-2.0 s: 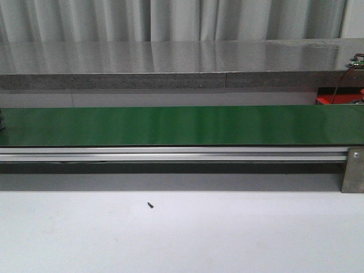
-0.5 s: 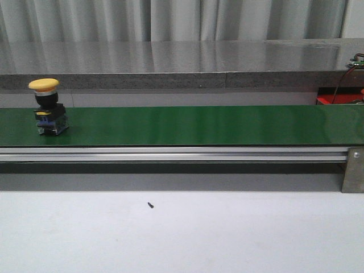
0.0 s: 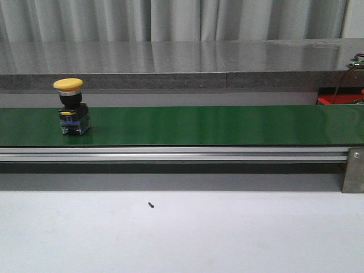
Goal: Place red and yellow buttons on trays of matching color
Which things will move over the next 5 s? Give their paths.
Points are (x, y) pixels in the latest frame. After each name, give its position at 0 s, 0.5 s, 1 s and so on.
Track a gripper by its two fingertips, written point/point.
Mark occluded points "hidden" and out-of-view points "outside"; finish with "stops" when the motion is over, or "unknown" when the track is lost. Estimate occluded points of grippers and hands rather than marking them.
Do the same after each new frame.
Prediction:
yellow push button: (72, 107) (95, 107) (118, 106) (142, 106) (164, 106) (186, 106) (209, 106) (233, 105) (258, 105) (284, 105) (308, 105)
yellow push button: hidden hidden hidden hidden hidden (4, 114) (16, 108) (39, 108) (63, 108) (87, 107) (109, 107)
robot's right gripper: outside outside outside outside outside outside outside outside outside (352, 31)/outside (299, 77)/(331, 81)

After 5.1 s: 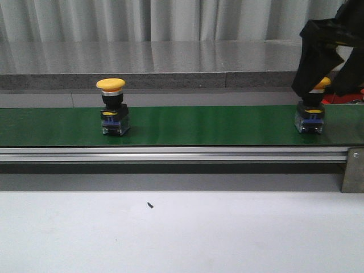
yellow push button: (312, 105) (329, 98) hidden hidden hidden hidden hidden hidden hidden hidden hidden
yellow push button: (113, 107) (136, 107) (159, 107) (182, 106) (203, 106) (226, 106) (249, 106) (272, 106) (296, 105) (324, 100) (341, 96)
robot's right gripper: (298, 86)/(329, 88) (307, 96)/(326, 95) outside outside outside outside outside (303, 59)/(332, 59) (283, 88)/(311, 87) (290, 105)/(307, 103) outside

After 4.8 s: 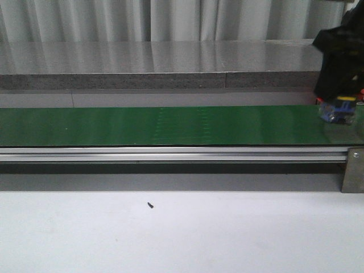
robot's right gripper: (318, 91)/(336, 91) outside outside outside outside outside outside outside outside stops

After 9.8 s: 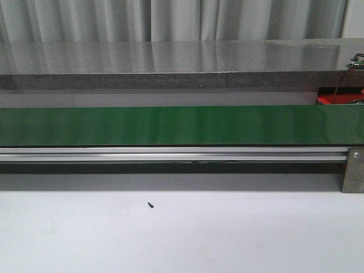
red push button: hidden hidden hidden hidden (1, 121) (3, 109) (19, 105) (41, 105) (63, 104) (86, 104) (107, 104)

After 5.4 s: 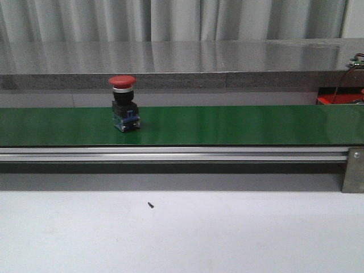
red push button: (125, 104) (147, 104) (170, 104) (191, 103) (212, 103) (234, 103) (258, 103) (282, 102) (306, 102) (321, 81) hidden
red push button: hidden hidden hidden hidden hidden (20, 107) (43, 107) (66, 106) (89, 106) (111, 106) (133, 106)
robot's right gripper: outside outside outside outside outside outside outside (329, 28)/(363, 34) (297, 72)/(328, 75) (297, 94)/(315, 94) outside

